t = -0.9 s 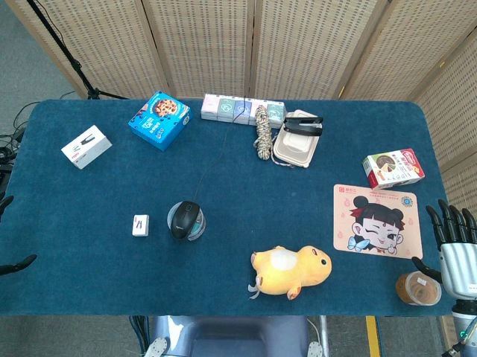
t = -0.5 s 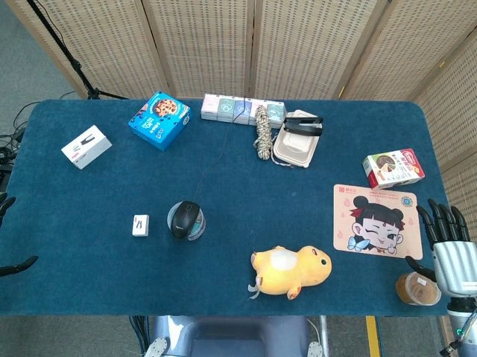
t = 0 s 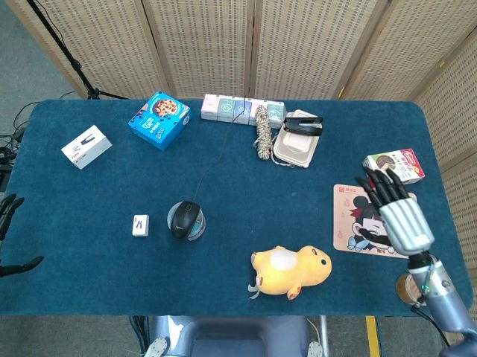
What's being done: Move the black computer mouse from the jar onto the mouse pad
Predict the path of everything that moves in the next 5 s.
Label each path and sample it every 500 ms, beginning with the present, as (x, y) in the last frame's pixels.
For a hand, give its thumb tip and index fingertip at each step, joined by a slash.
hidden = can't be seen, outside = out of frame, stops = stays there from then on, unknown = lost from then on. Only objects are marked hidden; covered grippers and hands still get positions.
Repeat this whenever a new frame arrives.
black computer mouse: (185, 219) (185, 219) (185, 219) (185, 219) (185, 219) (185, 219) (187, 219) (189, 219) (199, 213) (279, 189) (355, 196)
left robot hand: (43, 257)/(24, 199) (42, 255)/(24, 196) (36, 251)/(17, 190) (38, 250)/(19, 189) (39, 249)/(19, 188) (38, 249)/(19, 188) (38, 249)/(19, 188) (39, 250)/(20, 190) (39, 251)/(22, 190) (44, 252)/(28, 193) (49, 252)/(33, 193)
right robot hand: (361, 231)/(356, 178) (253, 220)/(217, 185) (195, 222)/(180, 204) (180, 227)/(166, 216) (177, 228)/(160, 217) (176, 229)/(161, 219) (179, 228)/(169, 219) (181, 228)/(169, 219) (190, 224)/(175, 215) (270, 200)/(254, 190) (346, 206)/(328, 192)

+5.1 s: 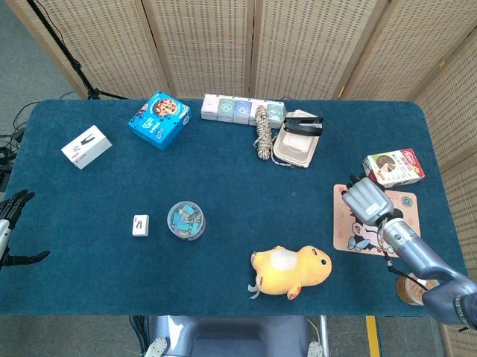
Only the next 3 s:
black computer mouse: (370, 199) (379, 212) (376, 219) (372, 222) stops
left robot hand: (50, 252)/(34, 193) (52, 252)/(37, 194) (54, 253)/(40, 195) stops
right robot hand: (361, 209)/(343, 193) (370, 222)/(354, 209) (367, 230)/(353, 219) (364, 233)/(351, 226) (366, 235)/(355, 227) (368, 236)/(354, 224) (370, 235)/(353, 217)

